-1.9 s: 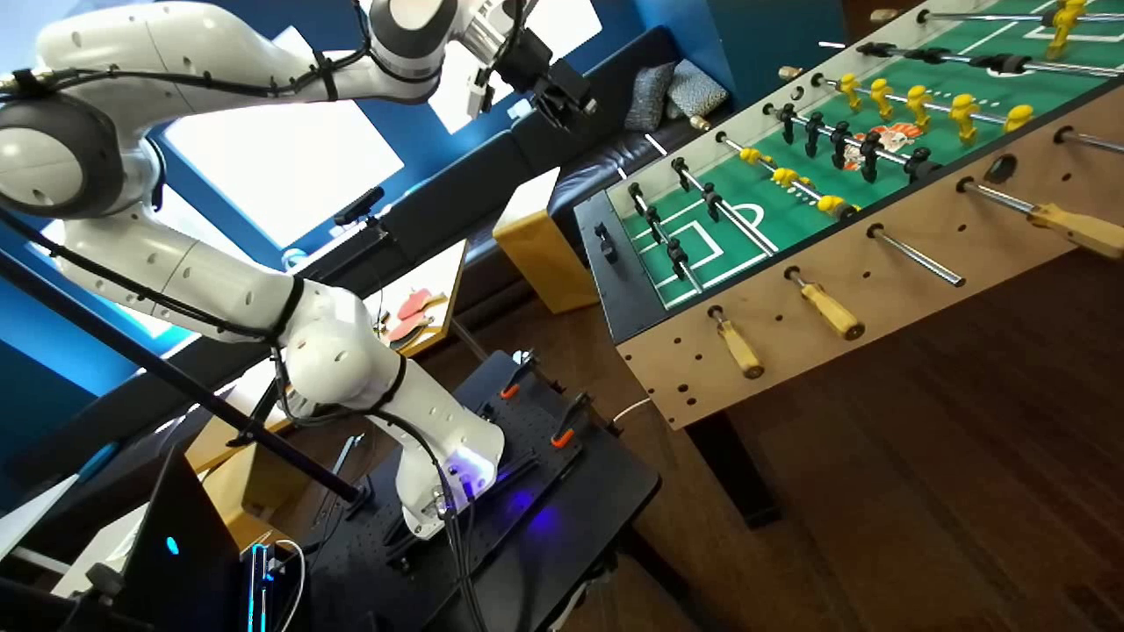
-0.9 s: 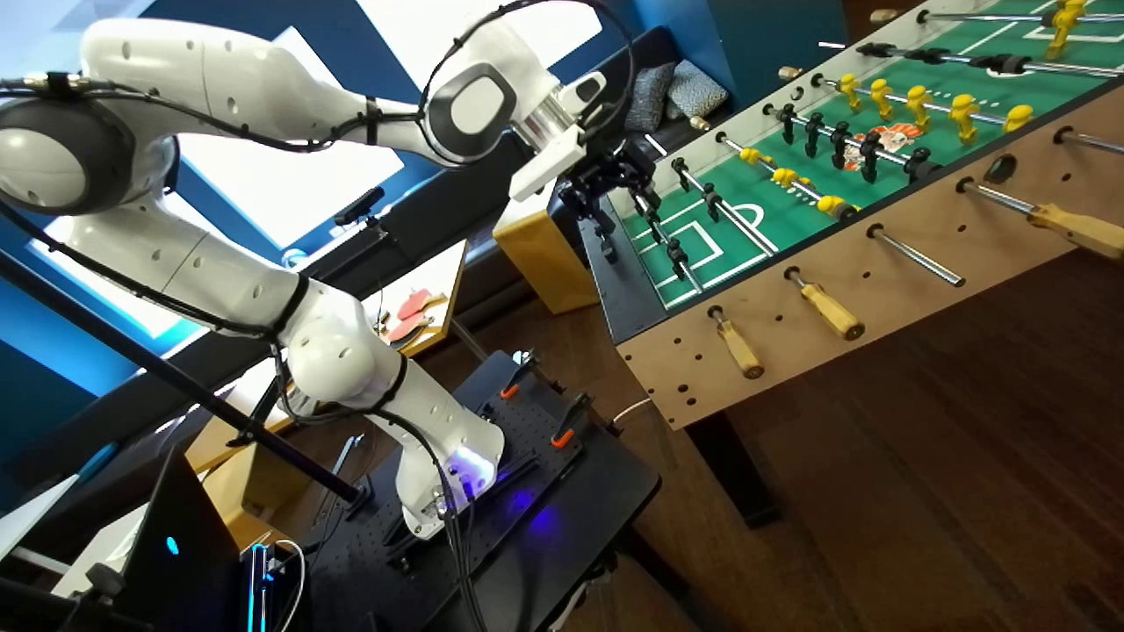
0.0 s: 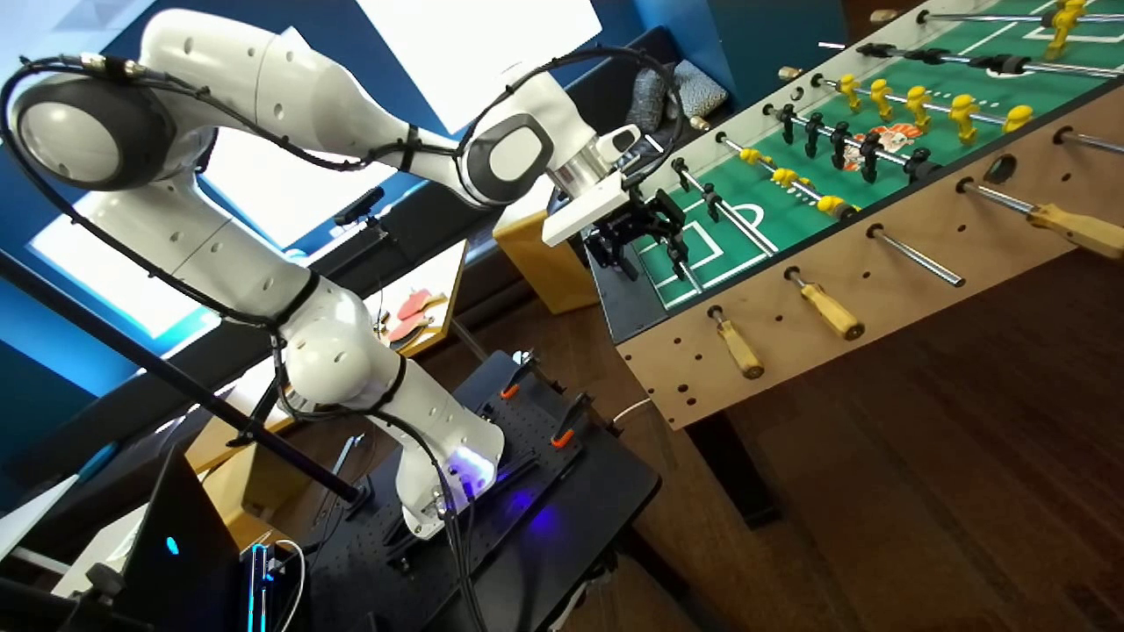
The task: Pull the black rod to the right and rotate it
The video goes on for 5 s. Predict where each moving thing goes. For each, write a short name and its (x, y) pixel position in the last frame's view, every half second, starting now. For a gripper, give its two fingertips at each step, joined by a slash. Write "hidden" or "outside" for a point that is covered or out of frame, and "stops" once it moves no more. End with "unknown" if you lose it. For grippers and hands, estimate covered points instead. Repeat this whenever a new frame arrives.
foosball rod with black players and wooden handle: (697, 286) (697, 286) (697, 286) (697, 286) (697, 286) (697, 286) (697, 287) (697, 288) (704, 297) (719, 317) (729, 332)
gripper: (685, 252)/(639, 275) (707, 278)/(659, 306) (719, 310)/(671, 338) (720, 305)/(673, 333) (738, 313)/(692, 340) (753, 334)/(705, 357) (757, 344)/(714, 364) (754, 348)/(733, 358) (763, 360)/(740, 370) (787, 395)/(762, 405) (801, 412)/(770, 424)

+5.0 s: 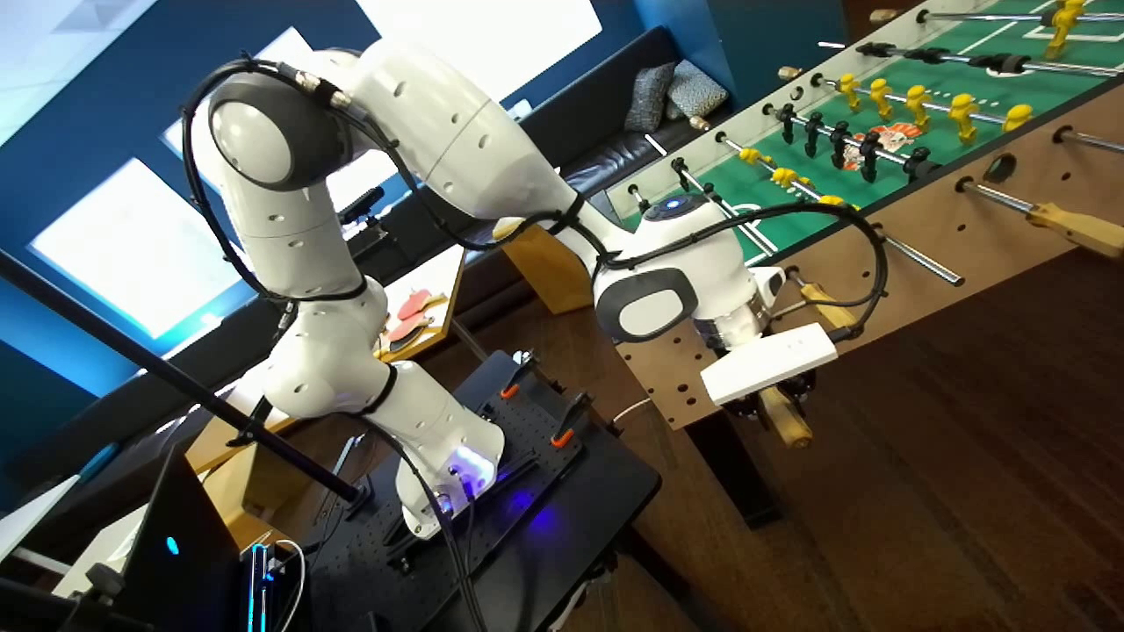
gripper: (801, 412)/(770, 424) (792, 408)/(728, 431) (783, 390)/(724, 417) (774, 391)/(722, 419) (788, 378)/(736, 405) (788, 379)/(737, 407) (802, 366)/(752, 399) (793, 392)/(742, 422) (803, 401)/(756, 427) (802, 410)/(777, 425) (802, 411)/(776, 426)

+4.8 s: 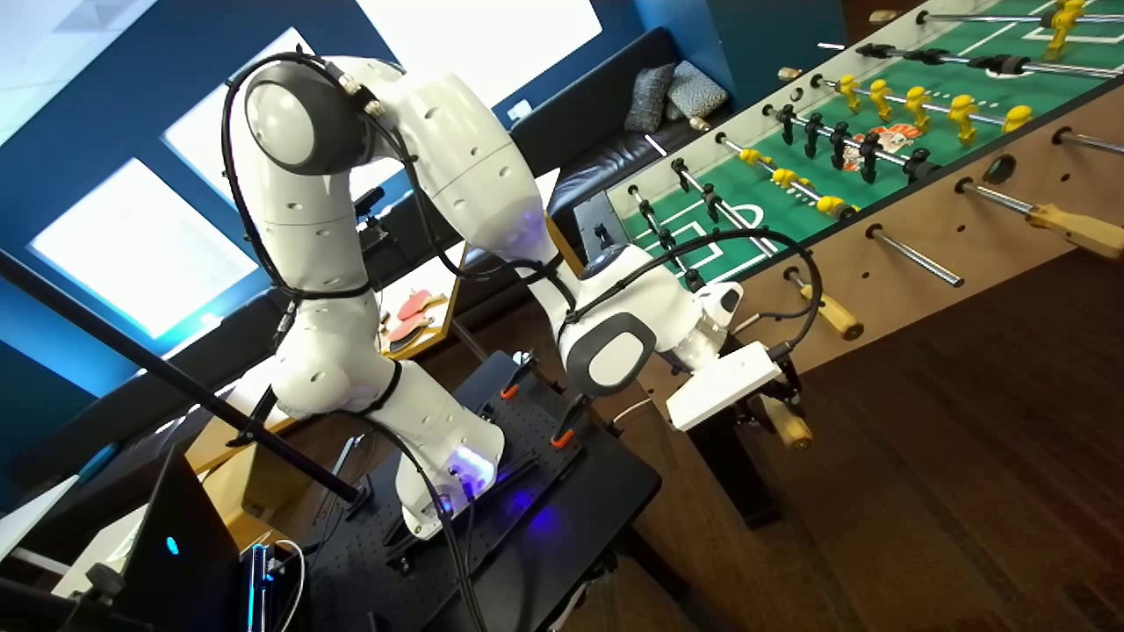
gripper: (801, 410)/(776, 425) (802, 408)/(774, 422) (806, 388)/(777, 400) (834, 392)/(779, 420) (806, 379)/(757, 421) (796, 391)/(750, 432) (800, 391)/(771, 417) (795, 402)/(774, 419) (795, 405)/(772, 419) stops

